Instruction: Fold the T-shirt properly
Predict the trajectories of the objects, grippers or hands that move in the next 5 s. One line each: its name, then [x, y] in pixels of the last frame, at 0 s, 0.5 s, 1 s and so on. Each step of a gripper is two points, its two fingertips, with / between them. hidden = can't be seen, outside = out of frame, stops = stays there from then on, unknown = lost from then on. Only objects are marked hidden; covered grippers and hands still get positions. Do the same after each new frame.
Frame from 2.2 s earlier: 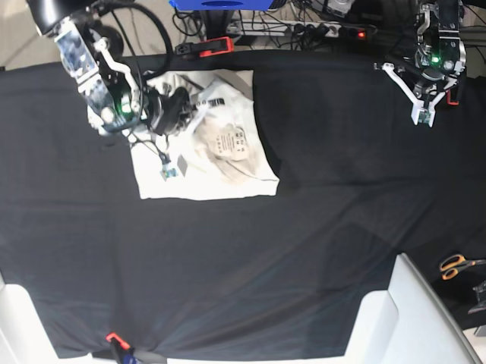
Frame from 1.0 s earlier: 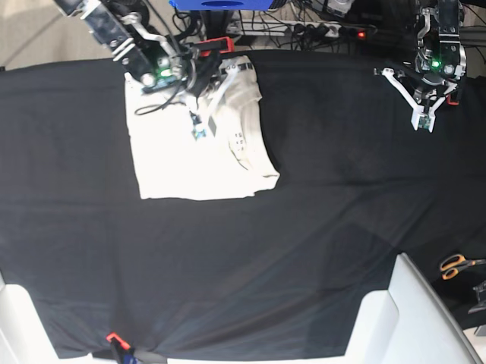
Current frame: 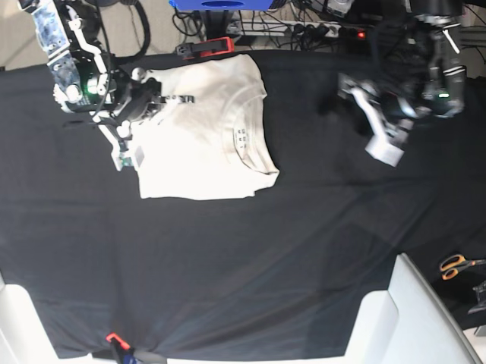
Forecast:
white T-shirt: [201, 131] [201, 131] [201, 131] [200, 132] [198, 131] [214, 131] [229, 141] [234, 155] [233, 161] [227, 163] [233, 168]
robot's left gripper: [355, 132]/[320, 115] [289, 132]/[257, 116] [242, 130]/[214, 116] [225, 131]/[206, 123] [214, 128]/[211, 126] [231, 129]/[228, 125] [256, 156]/[255, 152] [257, 187]/[258, 182] [226, 184]/[227, 179] [228, 190]/[229, 185] [235, 212]/[241, 180]
robot's right gripper: [159, 122]/[158, 122] [159, 123]/[158, 123] [158, 122]/[157, 122] [152, 113]/[151, 113] [138, 140]/[138, 140] [123, 139]/[123, 139] [123, 139]/[123, 139] [124, 134]/[123, 134] stops

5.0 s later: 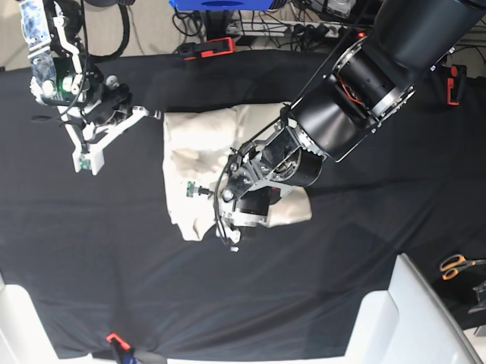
robot's left gripper: [235, 212]/[241, 180] [237, 265]/[244, 223] [267, 203]/[267, 203] [247, 138]/[247, 137] [260, 138]/[260, 138] [279, 123]/[279, 123] [285, 117]/[285, 117] [357, 118]/[357, 118] [365, 103]/[365, 103] [362, 102]/[362, 102] [333, 34]/[333, 34]
robot's right gripper: [123, 133]/[123, 133] [125, 135]/[124, 135] [142, 134]/[141, 134] [154, 135]/[154, 136] [155, 133]/[155, 133] [155, 130]/[154, 130] [156, 133]/[155, 133] [203, 142]/[202, 143] [187, 125]/[186, 125] [193, 123]/[193, 123] [130, 50]/[130, 50]

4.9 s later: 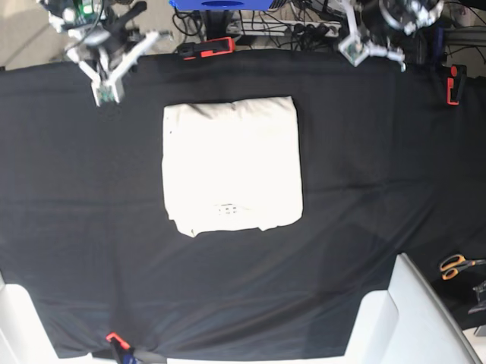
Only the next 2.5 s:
robot's left gripper: [336, 48]/[336, 48] outside outside outside outside [315, 3]/[315, 3]
robot's right gripper: [135, 75]/[135, 76] outside outside outside outside outside

